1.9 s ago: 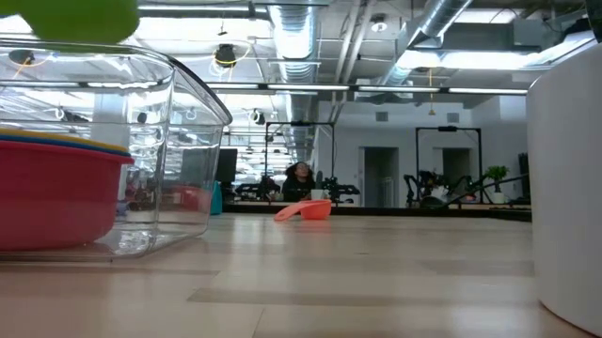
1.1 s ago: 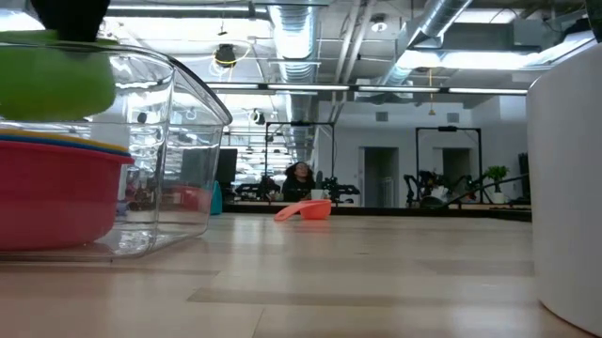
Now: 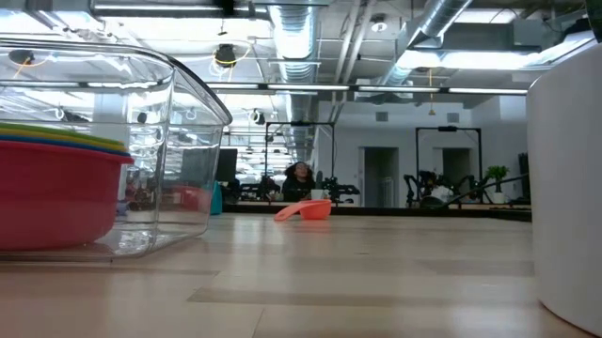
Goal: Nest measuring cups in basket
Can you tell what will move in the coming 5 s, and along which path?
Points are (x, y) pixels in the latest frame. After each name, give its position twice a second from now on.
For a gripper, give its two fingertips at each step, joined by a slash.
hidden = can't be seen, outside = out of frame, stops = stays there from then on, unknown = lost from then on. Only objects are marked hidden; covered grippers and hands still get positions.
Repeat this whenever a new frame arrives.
teal measuring cup: (209, 198) (209, 198) (209, 198) (209, 198) (209, 198) (209, 198) (211, 199) (209, 204) (205, 209) stops
robot's left gripper: (227, 18)/(232, 17) (201, 56)/(202, 58) (202, 129)/(204, 129) (195, 137)/(197, 137) (201, 144)/(201, 144) (209, 175)/(209, 175) (216, 185)/(216, 185) (191, 190)/(191, 190) (254, 166)/(254, 166) (302, 163)/(302, 163) (330, 185)/(330, 185)
robot's right gripper: outside outside outside (261, 54)/(262, 54) (239, 135)/(239, 136) (242, 148)/(242, 148) (233, 136)/(234, 136) (246, 107)/(247, 107) (341, 88)/(342, 88) (380, 57)/(380, 57) (434, 63)/(435, 64)

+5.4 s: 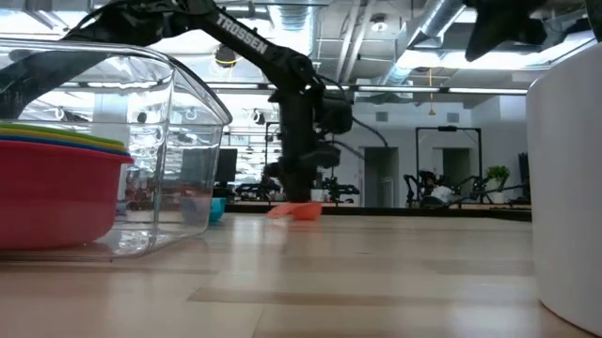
coral measuring cup: (297, 210) (260, 213) stops
robot's left gripper: (301, 215)/(301, 215) (286, 145)/(286, 145) (161, 136)/(161, 136) (124, 183)/(124, 183) (112, 212)/(112, 212) (114, 163)/(114, 163) (154, 156)/(154, 156) (144, 202)/(144, 202) (126, 203)/(126, 203) (149, 200)/(149, 200) (129, 219)/(129, 219)
robot's right gripper: (464, 61)/(465, 62) (480, 34)/(480, 35) (436, 26)/(436, 27) (374, 26)/(375, 28) (376, 25)/(376, 27) (384, 32)/(385, 34) (387, 33)/(388, 34) (393, 21)/(394, 23) (397, 24)/(398, 26) (398, 24)/(398, 26) (400, 20)/(401, 22)

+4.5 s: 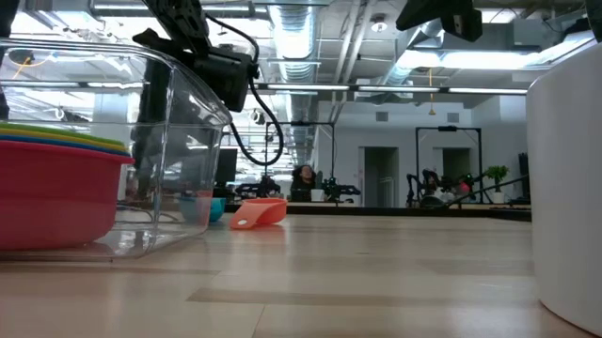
purple measuring cup: (117, 208) (117, 208) (111, 216) (99, 220) (99, 220) (99, 220) (99, 220) (99, 220) (99, 220) (100, 217) (102, 214)
robot's left gripper: (149, 200)/(149, 200) (129, 219)/(129, 219) (122, 212)/(122, 212) (95, 190)/(95, 190) (67, 192)/(67, 192) (75, 196)/(75, 196) (61, 202)/(61, 202) (73, 206)/(73, 206) (69, 204)/(69, 204) (71, 217)/(71, 217) (119, 218)/(119, 218)
robot's right gripper: (398, 24)/(398, 26) (400, 20)/(401, 22) (406, 27)/(407, 29) (415, 38)/(416, 40) (417, 39)/(417, 41) (417, 39)/(417, 41) (417, 39)/(417, 41) (416, 39)/(417, 41) (424, 46)/(425, 48) (428, 50)/(429, 52) (428, 50)/(429, 52)

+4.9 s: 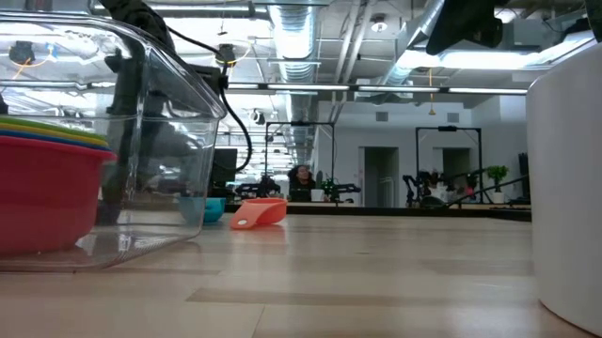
teal measuring cup: (203, 209) (203, 209) (203, 209) (203, 209) (203, 209) (203, 209) (201, 210) (197, 210) (197, 184) (186, 104) (132, 57)
robot's left gripper: (119, 221)/(119, 221) (142, 185)/(142, 185) (243, 152)/(244, 151) (235, 160)/(247, 157) (220, 188)/(233, 186) (216, 189)/(229, 188) (216, 199)/(230, 198) (212, 221)/(226, 221) (214, 207)/(215, 207) (227, 95)/(227, 95) (139, 45)/(139, 45)
robot's right gripper: (428, 50)/(429, 52) (428, 50)/(429, 51) (431, 53)/(432, 55) (447, 65)/(447, 66) (451, 68)/(451, 69) (455, 74)/(456, 76) (456, 75)/(456, 76) (459, 77)/(459, 78) (460, 77)/(460, 79) (451, 72)/(452, 74) (433, 54)/(434, 56)

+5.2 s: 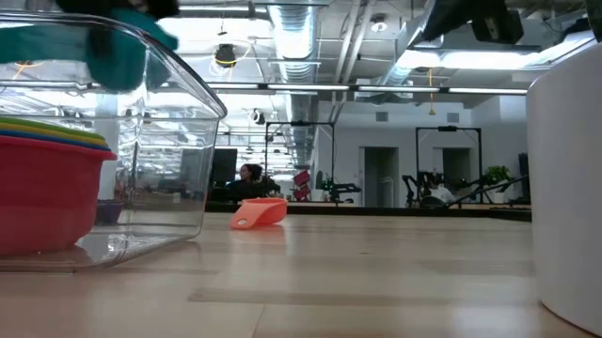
teal measuring cup: (102, 49) (55, 54) (50, 60) (44, 130) (42, 146) stops
coral measuring cup: (260, 213) (260, 213) (260, 213) (260, 213) (260, 213) (260, 213) (260, 213) (260, 213) (263, 213) (269, 212) (261, 164)
robot's left gripper: (106, 54)/(106, 54) outside outside outside (224, 97)/(223, 96) (303, 157)/(307, 153) (299, 182)/(311, 176) (274, 193)/(287, 192) (279, 197)/(293, 196) (281, 230)/(294, 230) (300, 184)/(300, 184)
robot's right gripper: (425, 38)/(426, 41) (431, 12)/(432, 15) (431, 12)/(432, 16) (431, 13)/(432, 16) (434, 9)/(435, 12) (457, 3)/(458, 6) (484, 18)/(484, 21) (501, 36)/(501, 38) stops

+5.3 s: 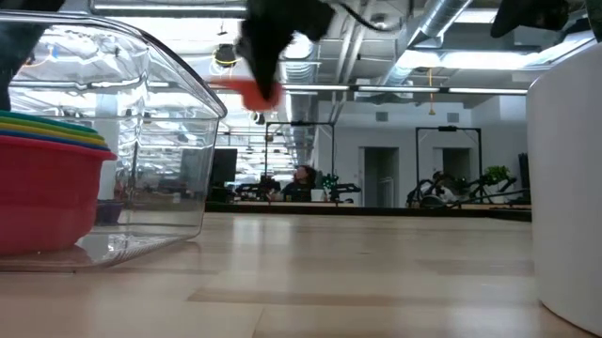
coral measuring cup: (253, 93) (132, 47) (85, 49) (50, 66) (39, 108) (39, 138) stops
robot's left gripper: (267, 104)/(267, 104) (132, 53)/(132, 53) outside outside outside outside (121, 39)/(115, 35) (150, 135)/(149, 136) (137, 173)/(149, 176) (113, 211)/(128, 214) (127, 227)/(133, 228)
robot's right gripper: (495, 33)/(496, 35) (489, 36)/(490, 38) (486, 45)/(488, 48) (495, 39)/(496, 43) (497, 39)/(499, 43) (497, 39)/(499, 42) (495, 40)/(496, 43) (456, 81)/(457, 83) (458, 109)/(458, 109) stops

